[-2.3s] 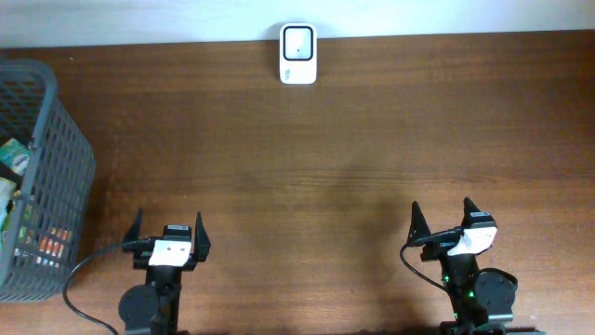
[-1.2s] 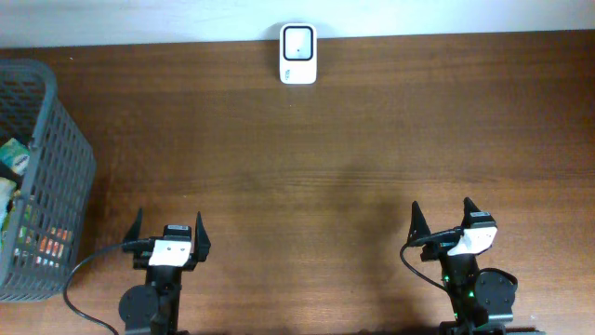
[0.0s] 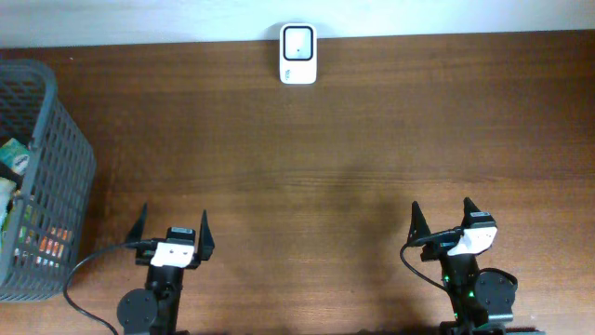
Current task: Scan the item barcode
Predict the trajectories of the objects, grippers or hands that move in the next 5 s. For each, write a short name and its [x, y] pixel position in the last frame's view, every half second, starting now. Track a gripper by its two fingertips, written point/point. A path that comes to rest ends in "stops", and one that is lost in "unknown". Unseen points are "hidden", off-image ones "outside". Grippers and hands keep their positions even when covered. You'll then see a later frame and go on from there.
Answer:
white and yellow snack bag: [5, 195] [5, 195] [5, 195] [5, 195] [5, 195] [4, 196] [4, 198] hidden hidden [231, 98] [291, 166]
robot's left gripper: [150, 204]/[202, 211] [123, 146]/[184, 162] [134, 66]/[187, 84] outside/[11, 76] outside outside/[1, 205] outside/[6, 216] outside outside [195, 78]/[195, 78] [307, 170]/[307, 170]

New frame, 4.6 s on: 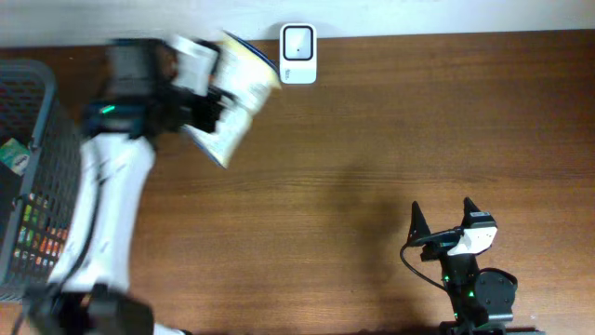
white and yellow snack bag: [231, 98] [306, 183] [321, 197] stops
teal tissue pack: [14, 155] [14, 155] [14, 155] [14, 155] [14, 155] hidden hidden hidden hidden hidden [206, 103]
robot's left gripper: [241, 103]/[241, 103] [314, 180]/[314, 180] [294, 139]/[326, 141] [49, 47]/[107, 32] outside outside/[15, 142] outside/[30, 149] [7, 175]/[39, 157] [22, 165]/[30, 161] outside [130, 81]/[141, 81]

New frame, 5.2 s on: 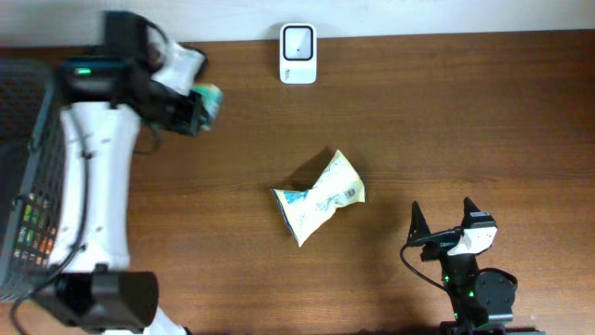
teal tissue pack: [206, 103] [256, 181] [245, 185] stops
green drink carton: [29, 221] [29, 221] [29, 221] [29, 221] [29, 223] [29, 225] [25, 223] [8, 206] hidden [189, 180] [199, 189]
robot's left gripper: [200, 119]/[210, 121] [238, 160]/[264, 178] [210, 94]/[251, 109] outside/[32, 60] outside outside/[28, 208] [19, 230]/[45, 221] [19, 223]/[28, 219] outside [163, 135]/[171, 135] [202, 169]/[212, 170]

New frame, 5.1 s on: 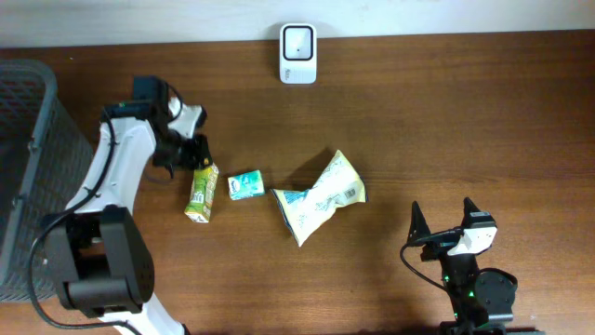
orange tissue pack: hidden [58, 243] [58, 243] [58, 243] [61, 244] [56, 253] [5, 215] [74, 98] [150, 159] [226, 220] [226, 236]
robot's left gripper: [197, 160]/[211, 160] outside/[46, 57] outside [11, 258]/[46, 218] [39, 267]/[70, 229] [53, 251]/[61, 241] outside [86, 73]/[87, 73] [236, 135]/[236, 135] [253, 148]/[280, 169] [234, 75]/[275, 96]

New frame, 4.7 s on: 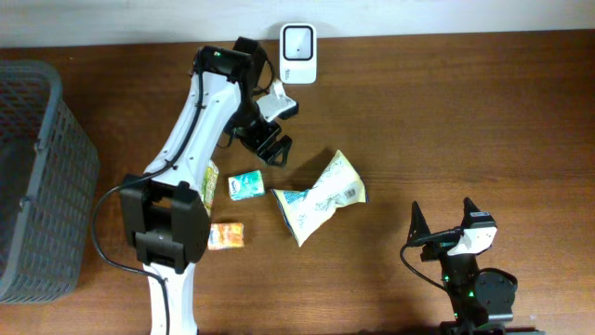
robot's left gripper: [255, 141]/[284, 163] [204, 43]/[255, 62] [91, 55]/[151, 55] [83, 58]/[144, 57] stops
robot's right gripper: [415, 203]/[462, 199] [415, 203]/[462, 199] [415, 203]/[462, 199] [415, 203]/[462, 199] [415, 203]/[462, 199] [418, 199]/[467, 194] [380, 212]/[412, 200] [324, 210]/[349, 224] [302, 195]/[325, 211] [316, 207]/[330, 210] [307, 180]/[332, 173]

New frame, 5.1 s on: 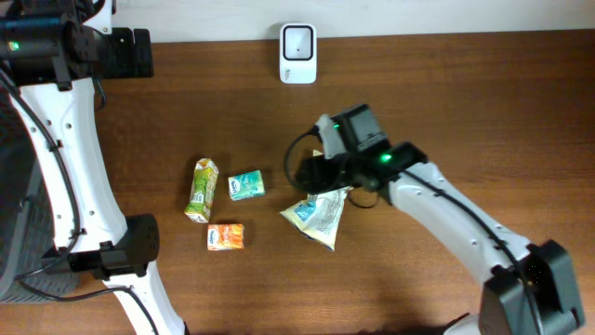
white and yellow snack bag: [320, 202] [333, 196] [338, 184] [342, 185] [355, 186] [355, 185] [355, 182] [354, 185] [351, 187] [346, 186] [341, 184]
robot's right gripper: [294, 179]/[316, 174] [313, 224]/[335, 223] [340, 162]/[345, 162] [339, 181]/[344, 182] [349, 177]/[361, 178] [337, 168]/[337, 168] [328, 174]/[346, 175] [395, 150]/[432, 162] [356, 178]/[384, 189] [348, 181]/[359, 187] [357, 173]/[357, 173]

